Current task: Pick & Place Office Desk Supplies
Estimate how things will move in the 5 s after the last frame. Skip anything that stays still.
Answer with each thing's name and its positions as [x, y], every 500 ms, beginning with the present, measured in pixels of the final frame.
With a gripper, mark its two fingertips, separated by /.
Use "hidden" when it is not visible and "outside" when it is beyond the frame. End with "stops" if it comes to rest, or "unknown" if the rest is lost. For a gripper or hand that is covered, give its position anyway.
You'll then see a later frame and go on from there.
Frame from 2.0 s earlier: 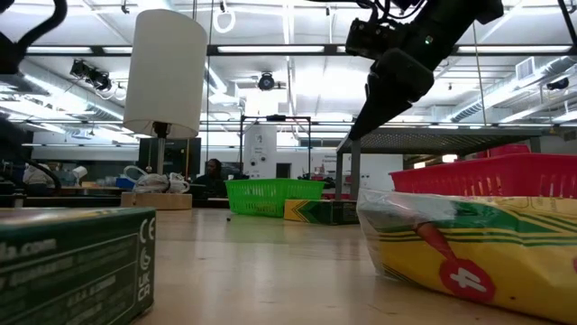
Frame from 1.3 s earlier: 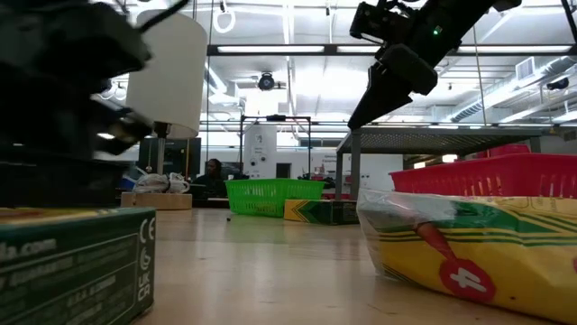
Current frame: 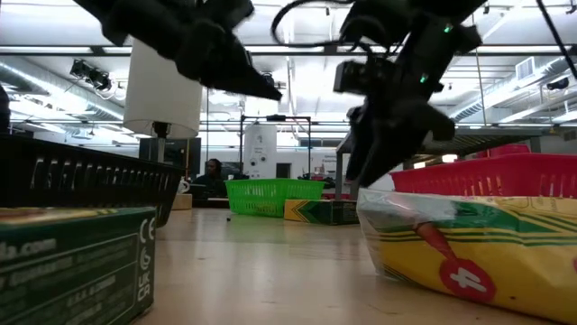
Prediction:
yellow and green crayon box: [324, 211] [324, 211] [326, 213] [329, 215] [332, 217] [331, 217] [325, 218] [316, 214] [296, 187] [230, 118] [163, 49]
robot's left gripper: [281, 99]/[281, 99] [254, 53]/[253, 53] [249, 63]/[248, 63] [249, 63]/[248, 63] [249, 63]/[248, 63] [240, 61]/[240, 62] [227, 49]/[227, 49] [225, 54]/[225, 54] [220, 44]/[221, 45] [192, 4]/[192, 3] outside
robot's right gripper: [359, 187]/[346, 179] [339, 173]/[327, 165] [336, 207]/[326, 199] [348, 196]/[331, 196] [329, 170]/[312, 172] [339, 203]/[321, 206] [331, 210]/[315, 213] [318, 210]/[318, 210] [303, 163]/[303, 163] [263, 96]/[263, 96] [205, 26]/[205, 26]

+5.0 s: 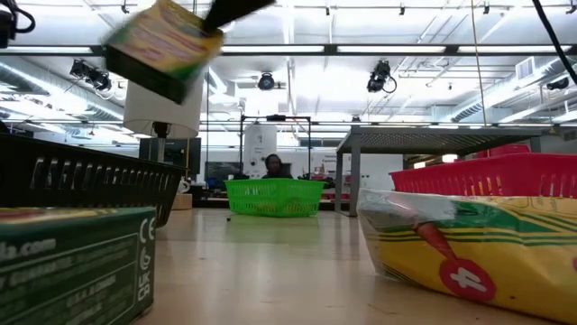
black plastic basket: [72, 195] [72, 195] [72, 195] [77, 195] [92, 194] [80, 187] [69, 177] [56, 180] [43, 195] stops
yellow and green crayon box: [163, 49] [112, 95] [107, 101] [127, 136] [128, 155] [126, 159] [108, 156] [67, 155] [42, 164] stops
robot's right gripper: [205, 26]/[205, 26] [158, 61]/[158, 61] [155, 65]/[155, 65] [164, 95]/[164, 95] [151, 105]/[151, 105] [152, 112]/[152, 112] [146, 119]/[146, 118] [136, 134]/[134, 116] [124, 70]/[123, 45] [173, 67]/[169, 75] outside/[504, 107]

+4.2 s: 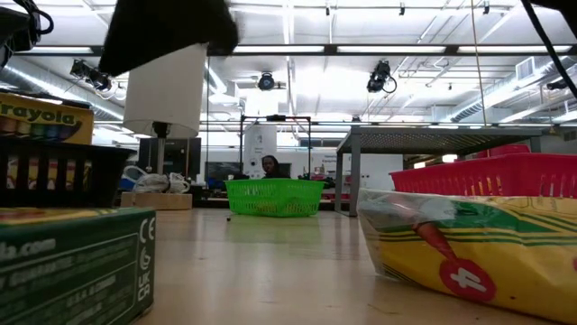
robot's right gripper: [109, 67]/[112, 49] [344, 105]/[312, 115] outside outside outside outside outside outside [567, 117]/[566, 117] outside/[560, 206] outside

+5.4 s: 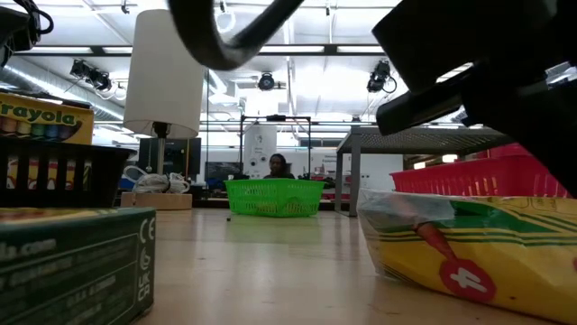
yellow and green crayon box: hidden [503, 209] [379, 173] [291, 131] [161, 68] [75, 48] [33, 72] [47, 118] [43, 151] [38, 161] [40, 162]
red plastic basket: [490, 190] [490, 190] [468, 191] stops
robot's right gripper: outside [475, 183]/[475, 183] [356, 126]/[356, 126] [293, 86]/[293, 86] [189, 19]/[189, 19] outside [59, 4]/[59, 4] [76, 74]/[76, 74] [58, 91]/[59, 89] [69, 75]/[73, 50] outside

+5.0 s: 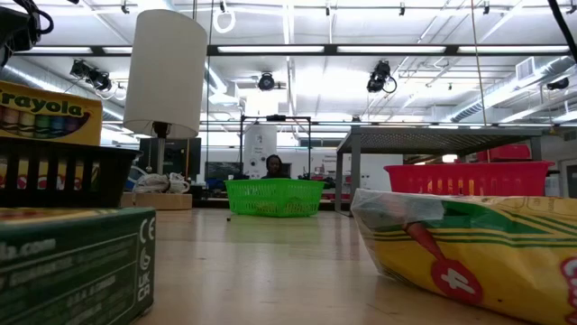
green-sided crayon box with blue back: [59, 269] [59, 269] [59, 269] [59, 269] [59, 269] [62, 268] [79, 264] [95, 273] [68, 63] [7, 18] [28, 12]
robot's right gripper: outside [177, 57]/[173, 48] [360, 122]/[326, 105] [420, 117]/[371, 98] [444, 109]/[385, 89] stops

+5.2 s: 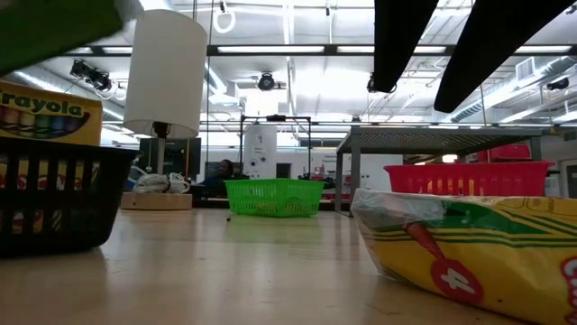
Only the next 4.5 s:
green-sided crayon box with blue back: [36, 9] [38, 30] [39, 20] [35, 8] [26, 18] [23, 49] [21, 88] [20, 124] [20, 138] [25, 143]
robot's right gripper: [444, 110]/[386, 90] [444, 110]/[385, 91] [445, 110]/[386, 90] [470, 112]/[402, 95] [485, 114]/[423, 101] [484, 114]/[423, 101] [484, 114]/[423, 102] [493, 115]/[430, 103] [282, 24]/[277, 23] outside

